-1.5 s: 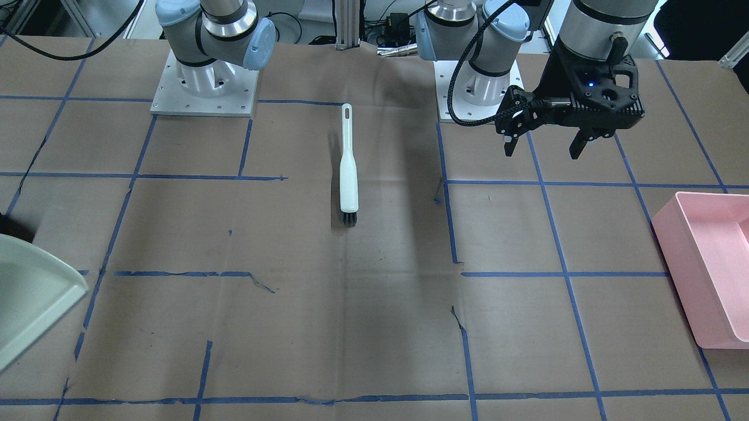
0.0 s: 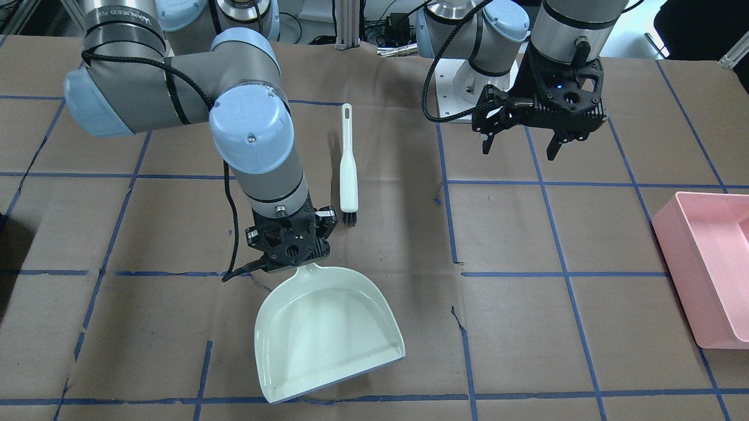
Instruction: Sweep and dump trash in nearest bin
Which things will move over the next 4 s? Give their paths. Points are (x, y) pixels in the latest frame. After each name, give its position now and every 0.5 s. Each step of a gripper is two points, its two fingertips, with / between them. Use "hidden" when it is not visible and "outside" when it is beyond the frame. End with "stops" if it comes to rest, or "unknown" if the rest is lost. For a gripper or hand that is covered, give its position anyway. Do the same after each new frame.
pale green dustpan: (324, 320) (339, 329) (352, 337) (352, 345) stops
robot's left gripper: (547, 156)/(488, 151) (538, 155)/(480, 149) (534, 152)/(477, 146) (533, 151)/(476, 145) stops
robot's right gripper: (309, 248)/(292, 252) (351, 259)/(335, 261) (358, 274)/(342, 274) (358, 284)/(342, 284) (366, 283)/(328, 284) (337, 247)/(288, 252) (259, 199)/(203, 204) (216, 139)/(156, 141) (213, 131)/(154, 132)

